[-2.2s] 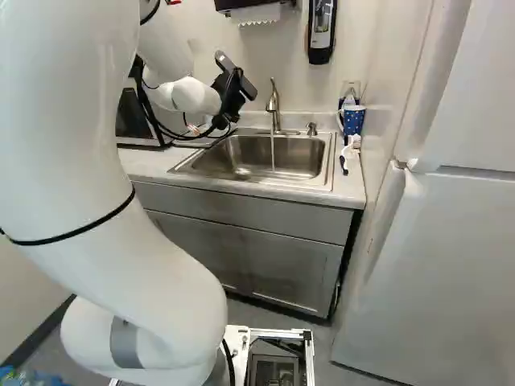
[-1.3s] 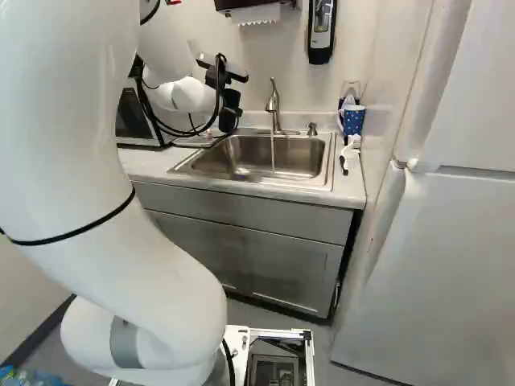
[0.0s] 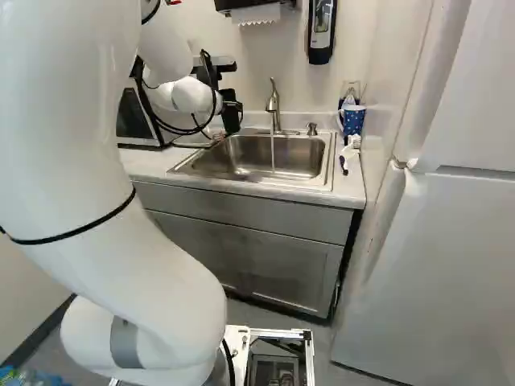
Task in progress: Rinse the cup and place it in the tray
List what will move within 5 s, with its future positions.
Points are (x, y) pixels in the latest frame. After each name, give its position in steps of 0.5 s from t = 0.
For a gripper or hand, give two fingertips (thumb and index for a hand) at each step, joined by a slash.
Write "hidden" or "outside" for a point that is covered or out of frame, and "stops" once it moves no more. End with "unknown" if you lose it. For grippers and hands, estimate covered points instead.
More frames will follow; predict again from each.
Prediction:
dark blue cup: (230, 112) (223, 110) (215, 109) (208, 110) (205, 114) (205, 119) stops
black robot gripper: (220, 109)/(240, 107) (213, 108)/(232, 105) (205, 106)/(225, 104) (198, 107)/(217, 105) (196, 112)/(214, 110) (194, 115)/(215, 114) (190, 113)/(218, 112) (187, 112)/(220, 110) (182, 104)/(220, 102) (179, 96)/(218, 94) (179, 87)/(219, 85)

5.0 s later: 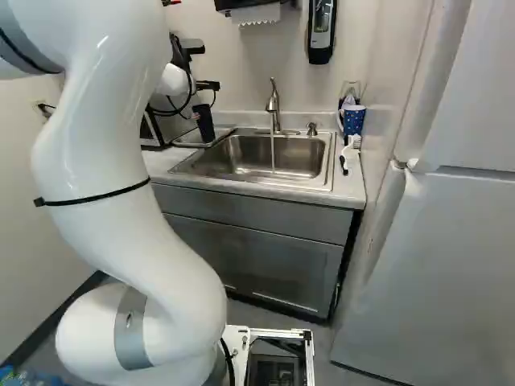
black robot gripper: (179, 87)/(219, 85) (187, 78)/(228, 76) (198, 69)/(238, 68) (210, 64)/(250, 63) (222, 59)/(261, 59) (230, 55)/(269, 55) (233, 55)/(271, 55) (235, 55)/(273, 55) (239, 60)/(276, 61) (243, 65)/(279, 65) (244, 66)/(279, 66)

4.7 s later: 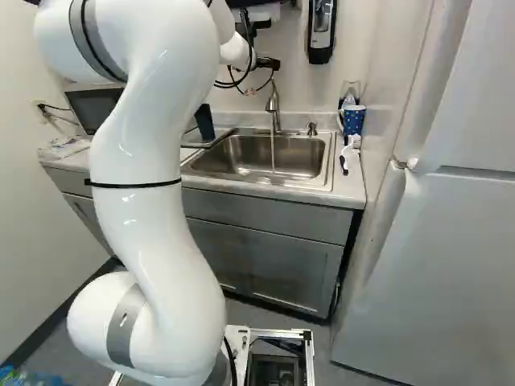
black robot gripper: (244, 65)/(279, 66) (244, 66)/(279, 67) (242, 68)/(278, 69) (241, 70)/(277, 72) (239, 72)/(276, 74) (238, 74)/(275, 76) (236, 75)/(274, 77) (234, 74)/(272, 76) (229, 72)/(267, 74) (219, 73)/(259, 75) (210, 80)/(253, 82)

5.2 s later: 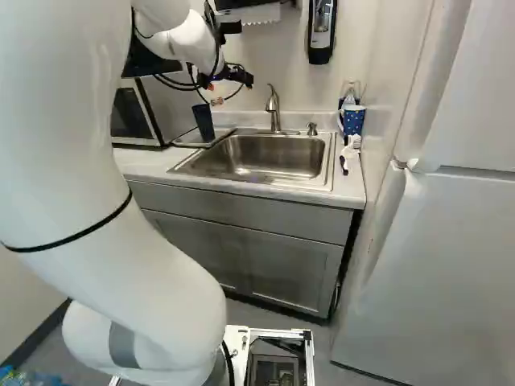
dark blue cup: (204, 123) (204, 123) (204, 123) (204, 123) (205, 123) (208, 122) (217, 119) (221, 117) (226, 115) (224, 113) (220, 113)
metal faucet handle: (272, 89) (272, 89) (272, 89) (272, 89) (272, 89) (275, 89) (282, 87) (284, 85) (285, 84) (281, 84) (275, 84)
black robot gripper: (206, 83)/(251, 85) (207, 100)/(249, 102) (210, 112)/(256, 116) (215, 121)/(262, 125) stops

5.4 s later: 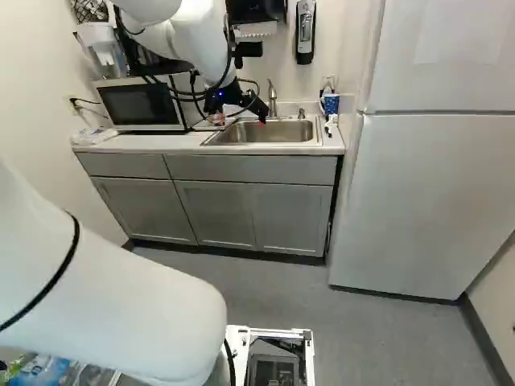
black robot gripper: (215, 121)/(262, 125) (215, 121)/(262, 125) (215, 121)/(262, 125) (215, 122)/(262, 125) (218, 125)/(263, 130) (222, 133)/(265, 136) (223, 143)/(266, 146) (221, 156)/(266, 158) (217, 168)/(263, 169) (213, 178)/(260, 178) (210, 183)/(259, 184)
human hand: outside (513, 323)/(509, 339) (511, 321)/(508, 338) (511, 325)/(508, 343) (513, 339)/(513, 356) outside outside outside outside outside outside

